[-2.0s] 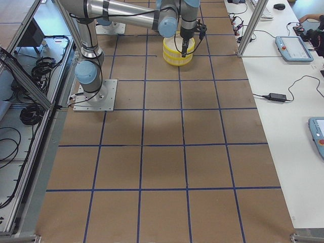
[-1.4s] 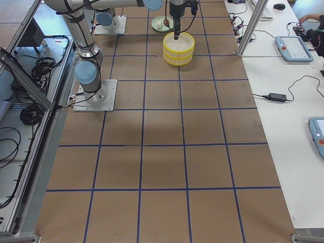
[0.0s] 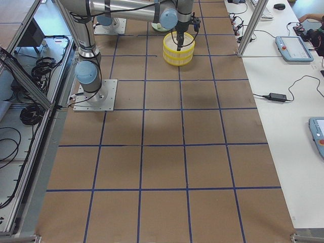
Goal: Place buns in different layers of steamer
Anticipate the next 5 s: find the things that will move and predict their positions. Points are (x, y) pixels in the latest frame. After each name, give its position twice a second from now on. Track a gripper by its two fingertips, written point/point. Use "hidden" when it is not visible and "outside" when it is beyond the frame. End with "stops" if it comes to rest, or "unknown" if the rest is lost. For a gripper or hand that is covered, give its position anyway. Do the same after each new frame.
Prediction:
yellow steamer top layer: (179, 47) (179, 47) (179, 46) (181, 46) (182, 46) (183, 47) (185, 56) (184, 59) (183, 62) (183, 61) (183, 59)
robot's left gripper: (174, 8)/(172, 15) (167, 13)/(165, 20) (160, 17)/(159, 23) (159, 19)/(158, 25) (158, 20)/(158, 26) (158, 22)/(158, 26) (164, 17)/(164, 17) (171, 12)/(172, 13) (178, 28)/(178, 29) (180, 41)/(181, 43) (182, 28)/(184, 34)
robot's right gripper: (178, 41)/(179, 50) (183, 42)/(183, 51) (184, 49)/(184, 58) (183, 53)/(183, 56) (180, 50)/(180, 51) (182, 53)/(182, 54) (186, 65)/(187, 66) (185, 70)/(185, 72) stops

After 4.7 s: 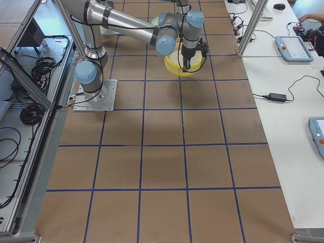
yellow steamer top layer: (183, 61) (183, 57) (183, 52) (183, 46) stops
robot's left gripper: (181, 37)/(182, 41) (182, 23)/(183, 29) (172, 18)/(171, 25) (169, 16)/(168, 23) (167, 21)/(167, 25) (171, 18)/(171, 19) (178, 9)/(178, 10) (183, 18)/(183, 18) (187, 29)/(187, 30) (186, 27)/(188, 31) (185, 21)/(187, 27)
robot's right gripper: (185, 70)/(185, 72) (184, 68)/(184, 70) (182, 59)/(182, 60) (181, 52)/(181, 53) (181, 52)/(180, 52) (180, 52)/(180, 53) (179, 53)/(179, 54) (179, 53)/(179, 54) (181, 51)/(180, 55) (181, 52)/(180, 58) (182, 43)/(180, 51)

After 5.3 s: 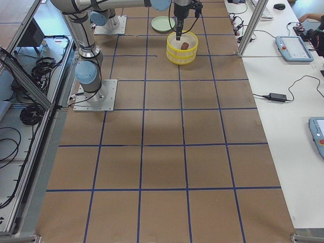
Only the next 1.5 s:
robot's left gripper: (183, 12)/(184, 18) outside/(177, 2) outside outside
robot's right gripper: (179, 31)/(178, 40) (171, 26)/(173, 37) (170, 29)/(172, 39) (170, 29)/(172, 40)

